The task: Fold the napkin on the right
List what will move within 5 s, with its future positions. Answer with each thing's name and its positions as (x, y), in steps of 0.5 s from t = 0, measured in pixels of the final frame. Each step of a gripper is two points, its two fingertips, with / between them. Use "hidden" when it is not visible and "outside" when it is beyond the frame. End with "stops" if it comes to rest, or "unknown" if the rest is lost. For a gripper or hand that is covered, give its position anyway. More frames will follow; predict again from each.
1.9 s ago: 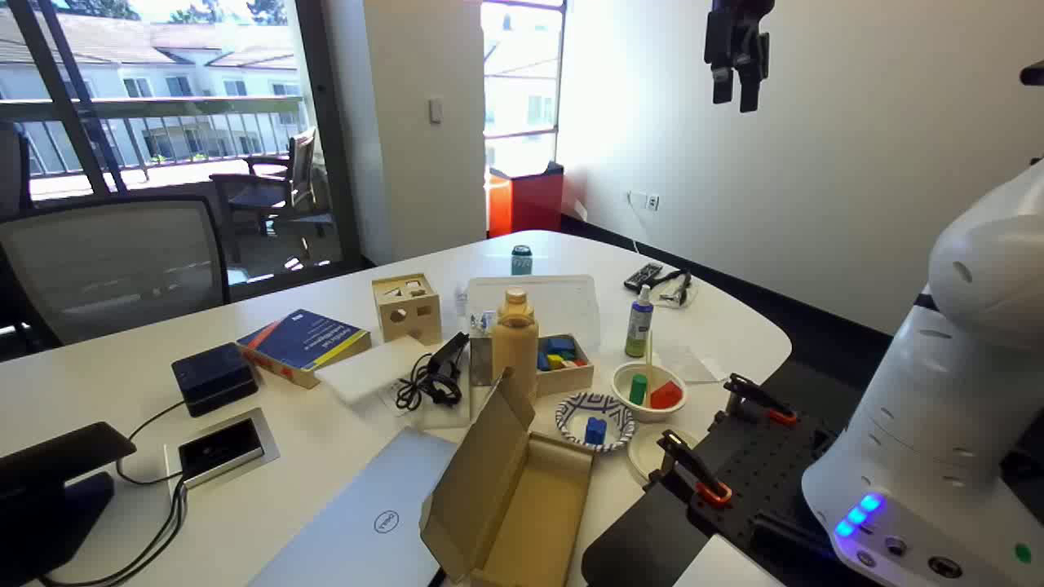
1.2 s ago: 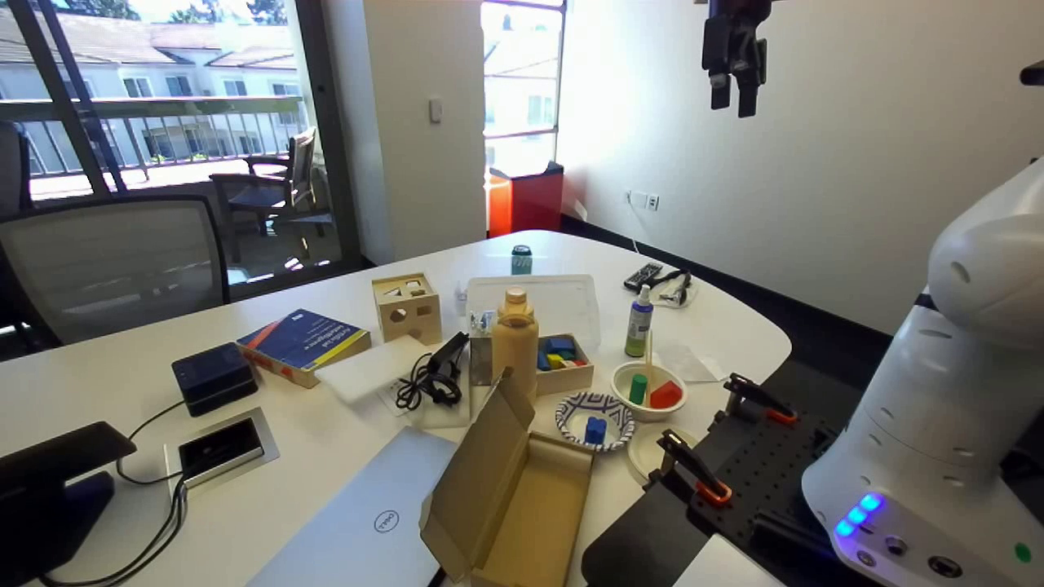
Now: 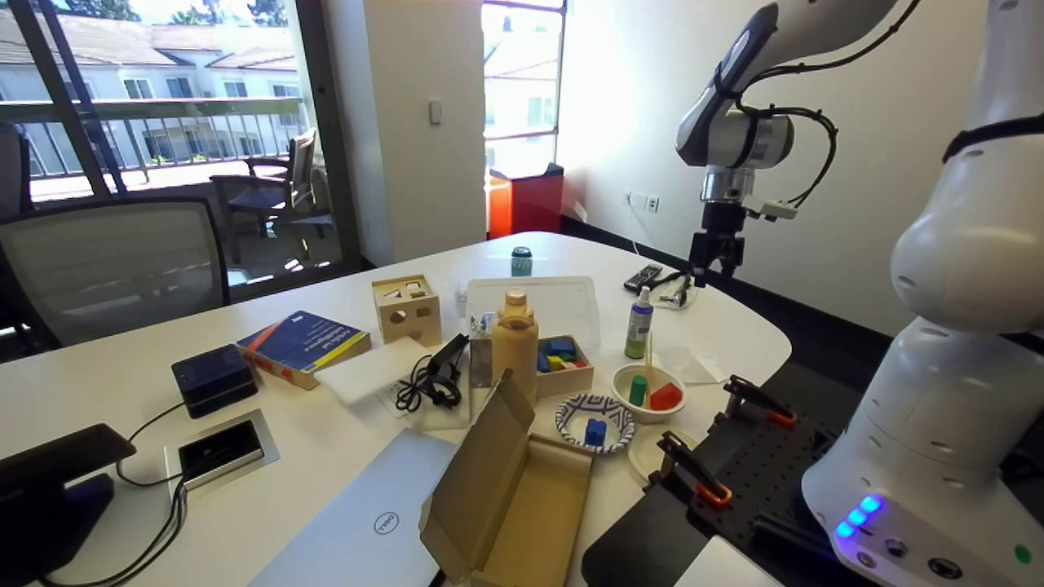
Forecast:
white napkin: (690, 364) (690, 364) (690, 364) (690, 364) (690, 364) (690, 365) (690, 357) (683, 333) (702, 331) (722, 330) (742, 330)
gripper: (724, 285)/(702, 286) (719, 326)/(693, 328) (717, 340)/(690, 341) (708, 352)/(679, 352) (705, 361)/(680, 361) (694, 364)/(688, 364) (691, 350)/(691, 350) (678, 319)/(678, 319) (711, 305)/(710, 305) (735, 302)/(735, 302) (731, 320)/(730, 320)

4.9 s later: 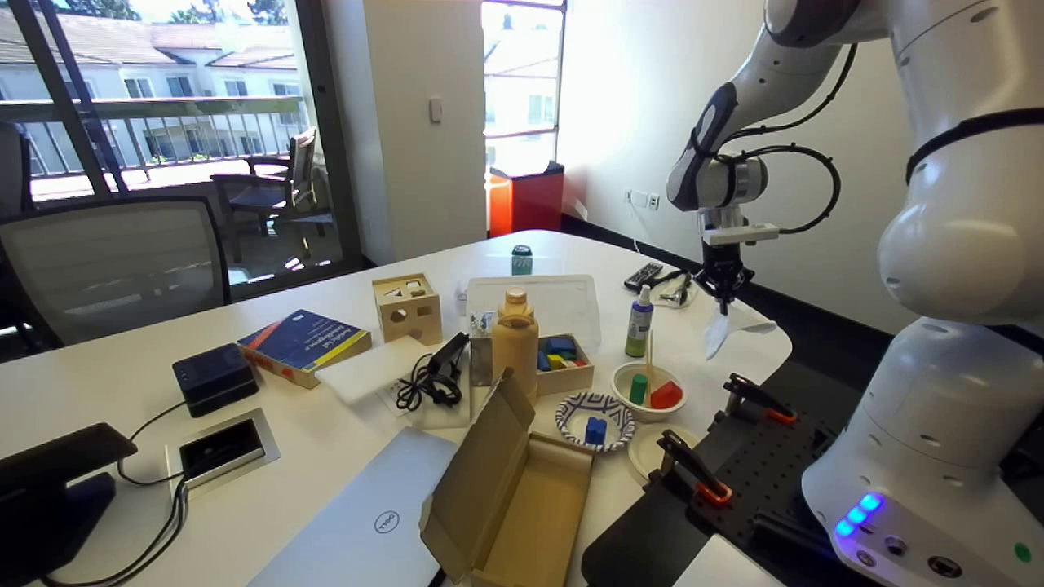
white napkin: (736, 329) (757, 332) (753, 335) (742, 339) (729, 345) (710, 355) (699, 360) stops
gripper: (727, 314)/(726, 315) (747, 320)/(747, 320) (747, 313)/(747, 314) (733, 325)/(733, 325) (710, 337)/(709, 337) (690, 351)/(689, 351) (687, 357)/(677, 363) (696, 351)/(668, 365) (709, 339)/(674, 348) (725, 354)/(688, 355) (722, 359)/(685, 360)

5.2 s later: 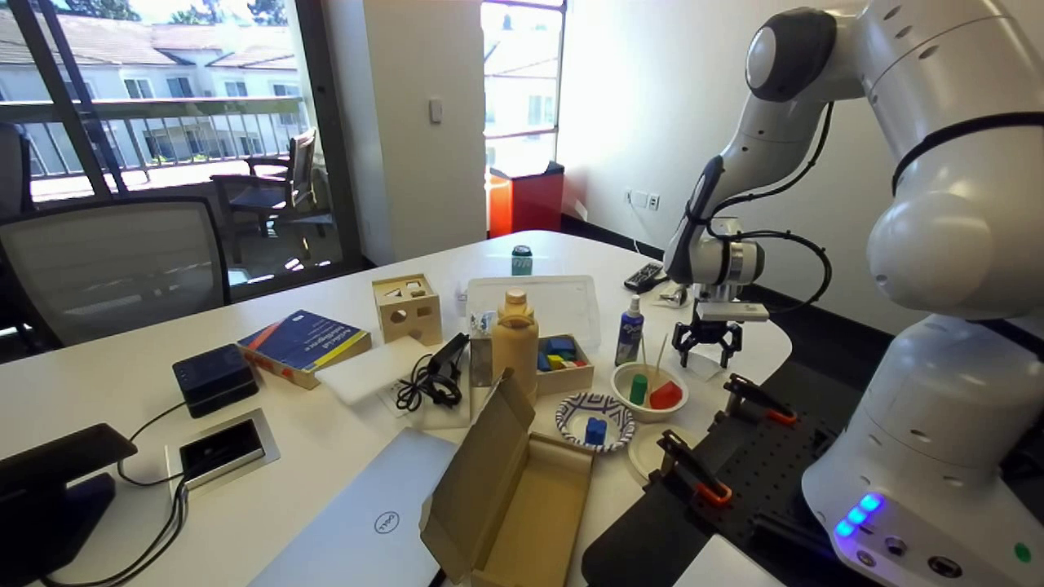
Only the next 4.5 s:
gripper: (723, 366)/(687, 366) (723, 375)/(687, 373) (716, 364)/(680, 360) (720, 343)/(684, 339) (722, 353)/(686, 350) (726, 361)/(690, 360) (722, 367)/(686, 366) (722, 365)/(686, 364) (722, 342)/(685, 339) (726, 312)/(689, 308)

